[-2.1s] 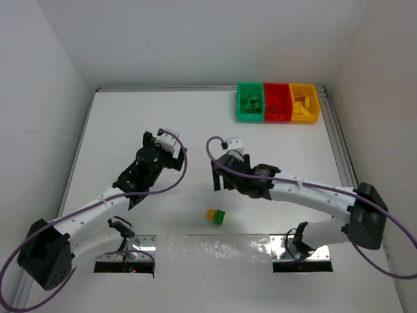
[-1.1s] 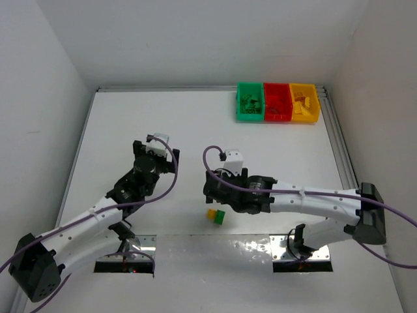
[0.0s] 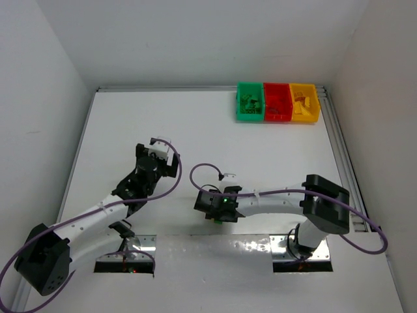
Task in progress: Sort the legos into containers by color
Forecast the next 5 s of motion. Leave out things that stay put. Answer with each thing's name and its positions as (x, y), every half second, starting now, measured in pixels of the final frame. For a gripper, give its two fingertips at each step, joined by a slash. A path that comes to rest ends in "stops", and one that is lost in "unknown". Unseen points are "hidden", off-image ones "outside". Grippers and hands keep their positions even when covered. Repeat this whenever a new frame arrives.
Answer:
green lego brick: (220, 217) (220, 216) (223, 182) (225, 152) (222, 147) (220, 141) (222, 134) (232, 114) (243, 97) (248, 96) hidden
yellow lego brick: (212, 214) (211, 214) (214, 181) (215, 152) (213, 147) (211, 142) (210, 138) (208, 136) (204, 134) stops
robot's left gripper: (149, 151)/(174, 158) (149, 151)/(173, 158) (177, 153)/(193, 170) (205, 133)/(209, 159) (199, 127)/(202, 150) (208, 129)/(210, 148) (210, 137)/(211, 146) (203, 134)/(205, 141) (198, 129)/(201, 135) (198, 129)/(202, 135) (205, 133)/(206, 140)
robot's right gripper: (213, 213)/(227, 215) (218, 212)/(224, 213) (228, 179)/(234, 180) (220, 147)/(226, 145) (216, 136)/(221, 135) (216, 137)/(221, 137) (213, 137)/(219, 136) (231, 116)/(236, 116) (245, 90)/(250, 90) (242, 93)/(260, 92) (225, 124)/(233, 108)

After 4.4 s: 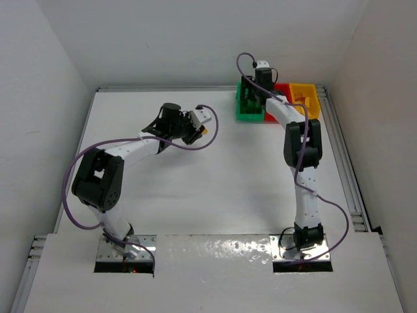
yellow lego brick: (203, 130) (204, 133) (205, 135) (206, 136) (206, 136) (226, 125) hidden hidden hidden hidden (304, 102)
robot's left gripper: (198, 129)/(201, 135) (203, 131)/(205, 138) (209, 136)/(209, 143) (210, 135)/(210, 143) (210, 137)/(209, 144) (204, 125)/(205, 149) (180, 114)/(196, 131) (176, 119)/(194, 134) (176, 120)/(194, 135) (175, 119)/(193, 133) (146, 127)/(170, 133)
robot's right gripper: (243, 94)/(260, 94) (232, 117)/(242, 104) (213, 143)/(216, 126) (210, 145)/(211, 134) (211, 143)/(211, 136) (223, 139)/(225, 134) (272, 93)/(278, 92) (303, 88)/(309, 89) (299, 97)/(313, 97) (288, 86)/(310, 88) (285, 137)/(308, 145)

